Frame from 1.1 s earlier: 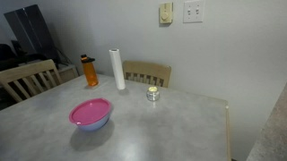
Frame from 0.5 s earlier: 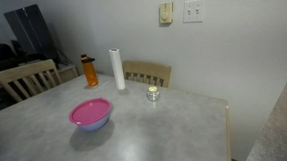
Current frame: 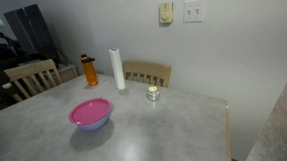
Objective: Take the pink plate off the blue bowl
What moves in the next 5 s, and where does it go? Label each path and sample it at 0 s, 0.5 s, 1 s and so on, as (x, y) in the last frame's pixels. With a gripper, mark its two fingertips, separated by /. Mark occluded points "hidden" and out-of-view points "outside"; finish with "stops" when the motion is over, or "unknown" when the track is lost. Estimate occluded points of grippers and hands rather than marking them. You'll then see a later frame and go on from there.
black robot gripper: (13, 94)/(19, 80) (24, 101)/(32, 85) (36, 99)/(44, 84) (53, 95)/(59, 82) (70, 96)/(80, 83) (76, 99)/(87, 86) (79, 102)/(89, 90) (87, 103)/(95, 91) (95, 104)/(102, 93) (99, 104)/(105, 94) (100, 105)/(105, 96)

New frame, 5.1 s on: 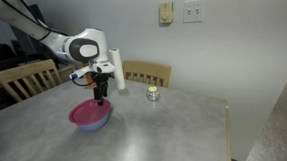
pink plate: (90, 111) (93, 110) (95, 110) (97, 108) (91, 96) (88, 93) (89, 99) (90, 104) (91, 107) stops
black robot gripper: (100, 105)/(105, 96) (101, 103)/(105, 97) (102, 101)/(104, 97) (103, 99)/(103, 97) (94, 88)/(94, 87) (88, 85)/(89, 83) (88, 90)/(89, 86) (87, 94)/(88, 90) (83, 93)/(84, 87) (78, 86)/(78, 80) (74, 81)/(74, 76)

